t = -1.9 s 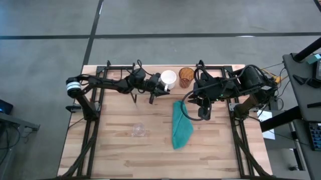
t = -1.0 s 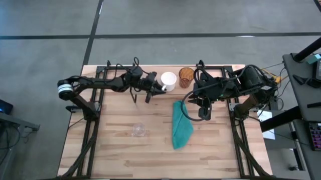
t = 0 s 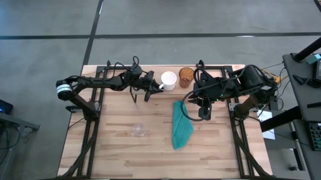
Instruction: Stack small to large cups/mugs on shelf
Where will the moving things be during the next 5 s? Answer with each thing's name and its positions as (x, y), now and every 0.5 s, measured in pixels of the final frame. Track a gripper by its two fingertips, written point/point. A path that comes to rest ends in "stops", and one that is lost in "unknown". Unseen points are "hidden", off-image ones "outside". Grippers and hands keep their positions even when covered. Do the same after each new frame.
robot's left gripper: (164, 88)/(164, 90) (163, 88)/(163, 89) (161, 82)/(160, 84) (156, 81)/(156, 82) (156, 81)/(156, 83) (156, 80)/(156, 82) (156, 78)/(156, 79) (155, 79)/(155, 81) (155, 78)/(155, 80) (156, 76)/(157, 78) (157, 76)/(157, 78)

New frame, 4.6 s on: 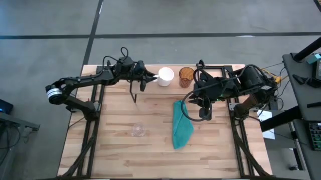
robot's left gripper: (157, 76)/(157, 77) (157, 76)/(157, 78) (153, 71)/(153, 73) (133, 81)/(133, 83) (125, 101)/(124, 102) (131, 116)/(130, 118) (135, 120)/(135, 122) (137, 124)/(138, 126) stops
robot's right gripper: (189, 101)/(189, 99) (189, 101)/(189, 99) (189, 101)/(189, 99) (187, 101)/(187, 98) (181, 99)/(181, 96) (181, 100)/(182, 97) (181, 100)/(181, 97) (178, 103)/(178, 100) stops

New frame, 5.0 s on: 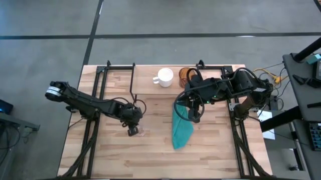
clear glass mug: (138, 130) (138, 130) (139, 130) (139, 99) (137, 87) (141, 82) stops
robot's left gripper: (138, 123)/(139, 125) (139, 126)/(139, 126) (140, 123)/(140, 123) (138, 89)/(138, 89) (135, 78)/(135, 78) (143, 72)/(143, 72) (140, 72)/(140, 72) (140, 73)/(140, 73) stops

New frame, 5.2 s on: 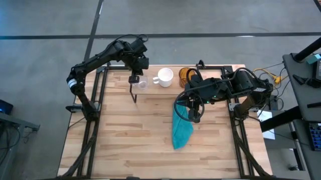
robot's left gripper: (142, 75)/(142, 75) (144, 74)/(144, 74) (144, 72)/(144, 75) (143, 70)/(143, 73) (131, 71)/(132, 73) (112, 76)/(113, 78) (94, 80)/(95, 83) (82, 80)/(82, 83) (84, 83)/(84, 85) (89, 82)/(89, 85) (90, 89)/(90, 92)
robot's right gripper: (177, 103)/(178, 100) (177, 103)/(178, 100) (177, 103)/(178, 100) (177, 103)/(178, 100) (177, 103)/(178, 100) (186, 109)/(186, 106) (204, 106)/(204, 103) (223, 91)/(223, 88) (229, 93)/(229, 90) (225, 106)/(224, 104) (222, 110)/(221, 107)

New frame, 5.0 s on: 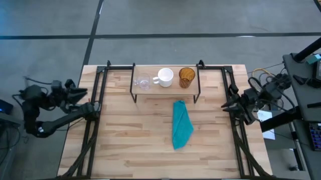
robot's left gripper: (90, 89)/(90, 92) (100, 90)/(99, 93) (111, 91)/(111, 94) (115, 92)/(115, 94) (120, 93)/(119, 96) (122, 94)/(122, 97) (126, 99)/(125, 101) stops
robot's right gripper: (222, 110)/(221, 107) (219, 116)/(218, 113) (216, 112)/(216, 109) (213, 107)/(213, 105) (212, 96)/(213, 94) (208, 98)/(209, 96) (205, 100)/(205, 99) stops

